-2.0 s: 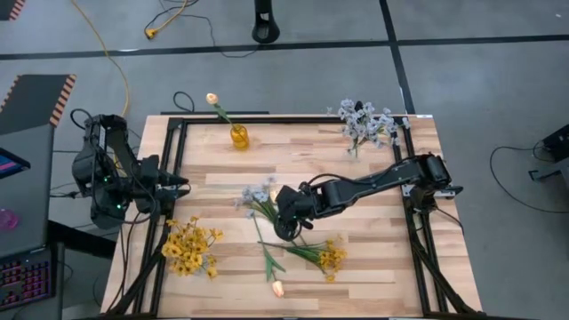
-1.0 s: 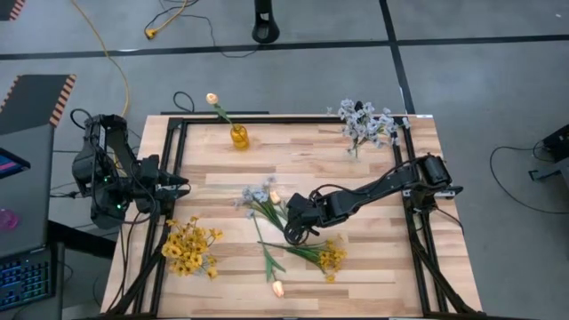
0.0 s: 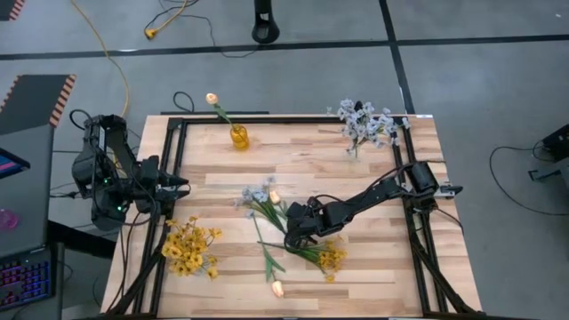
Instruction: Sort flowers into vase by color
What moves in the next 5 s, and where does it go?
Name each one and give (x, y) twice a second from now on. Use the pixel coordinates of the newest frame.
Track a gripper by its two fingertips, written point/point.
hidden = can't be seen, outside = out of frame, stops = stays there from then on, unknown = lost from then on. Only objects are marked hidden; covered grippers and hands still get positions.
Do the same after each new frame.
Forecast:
peach tulip: (285, 215) (284, 215) (283, 211) (269, 187) (255, 163) (249, 140) (251, 138) (248, 128) (235, 108) (229, 105) (226, 107)
robot's left gripper: (190, 183)/(191, 192) (191, 186)/(192, 196) (193, 193)/(193, 203) (194, 198)/(193, 209) (193, 193)/(193, 205) (200, 177)/(201, 188) (220, 173)/(222, 184) (218, 154)/(221, 165) stops
robot's right gripper: (288, 226)/(295, 217) (291, 223)/(293, 221) (290, 216)/(290, 215) (284, 201)/(284, 200) (262, 168)/(262, 167) (256, 147)/(256, 146) (252, 138)/(252, 138) (242, 126)/(242, 125) (231, 103)/(231, 102) (228, 103)/(228, 103) (226, 107)/(226, 105)

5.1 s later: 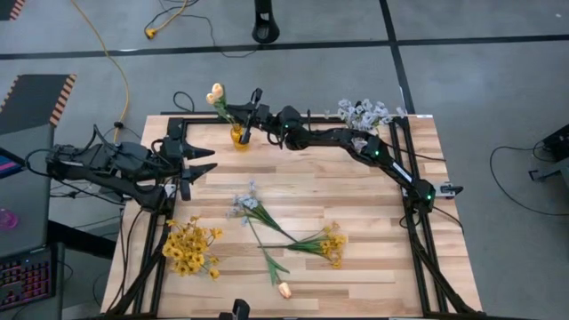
peach tulip: (226, 108) (227, 112) (229, 119) (226, 124) stops
robot's right gripper: (225, 107)/(226, 105) (224, 107)/(225, 104) (222, 114)/(226, 103) (220, 119)/(225, 106) (223, 123)/(228, 111) (229, 134)/(232, 122) (224, 133)/(228, 120) (223, 125)/(227, 111) (235, 121)/(239, 106) (259, 127)/(261, 110) (274, 163)/(277, 146)

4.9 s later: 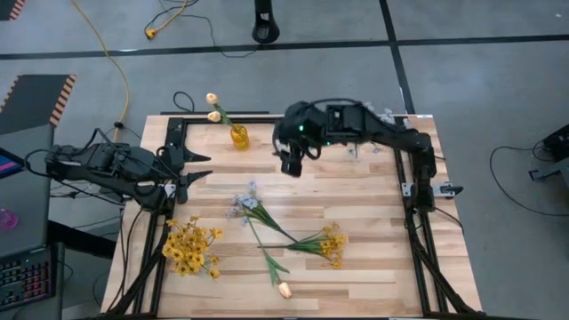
light blue flower bunch: (255, 210) (255, 210) (255, 210) (255, 210) (255, 210) (255, 210) (254, 209) (251, 205) (258, 185) (288, 167) (321, 161)
robot's left gripper: (211, 160)/(213, 171) (224, 181)/(223, 192) (224, 183)/(223, 194) (224, 183)/(223, 194) (224, 182)/(223, 193) (227, 184)/(226, 195) (227, 184)/(226, 195) (212, 179)/(211, 190) (207, 179)/(206, 188) (216, 178)/(215, 187) (216, 173)/(216, 182)
robot's right gripper: (274, 154)/(277, 138) (272, 204)/(276, 189) (271, 218)/(278, 205) (269, 219)/(276, 206) (267, 225)/(274, 213) (267, 226)/(273, 214) (268, 224)/(271, 217) (269, 217)/(269, 216) (266, 196)/(266, 195) (299, 177)/(299, 175) (328, 170)/(329, 169)

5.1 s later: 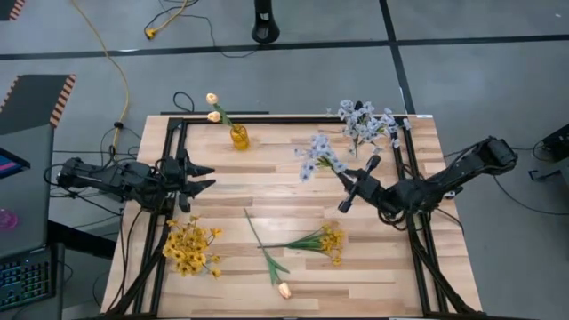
light blue flower bunch: (326, 161) (346, 143) (349, 129) (350, 126) (351, 125) (351, 124) (349, 124) (343, 122) (343, 118) stops
robot's right gripper: (332, 168)/(333, 166) (347, 150)/(348, 148) (350, 133)/(351, 131) (349, 125)/(351, 124) (351, 128)/(353, 127) (351, 125)/(353, 124) (350, 126)/(351, 125) (341, 127)/(342, 125) (346, 120)/(347, 119) (345, 121)/(347, 119) (346, 120)/(353, 115)

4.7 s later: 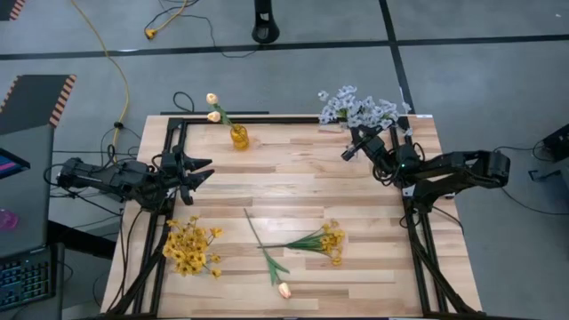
light blue flower bunch: (344, 116) (347, 118) (349, 120) (357, 118) stops
robot's left gripper: (213, 162)/(215, 171) (213, 162)/(215, 171) (213, 163)/(215, 171) (213, 163)/(215, 171) (214, 166)/(216, 174) (215, 168)/(216, 177) (215, 171)/(216, 180) stops
robot's right gripper: (346, 119)/(349, 117) (346, 121)/(356, 114) (347, 124)/(359, 117) (352, 117)/(367, 113) (357, 121)/(374, 120) (352, 124)/(369, 123) (349, 127)/(366, 124) (347, 131)/(364, 127) (349, 136)/(365, 132) (345, 147)/(361, 142) (342, 158)/(357, 151)

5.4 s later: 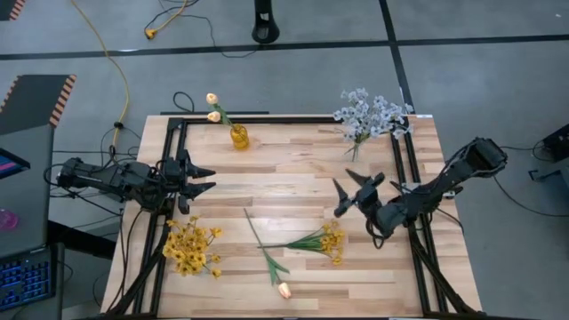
robot's left gripper: (216, 174)/(216, 184) (216, 176)/(216, 186) (231, 192)/(228, 203) (254, 211)/(249, 222) (265, 227)/(259, 235) (267, 232)/(261, 240) (280, 231)/(273, 239) (275, 239)/(268, 246) (273, 249)/(266, 256) (274, 249)/(267, 256) (274, 258)/(267, 265)
robot's right gripper: (334, 177)/(347, 168) (322, 192)/(331, 179) (318, 193)/(326, 180) (318, 194)/(327, 181) (318, 199)/(325, 185) stops

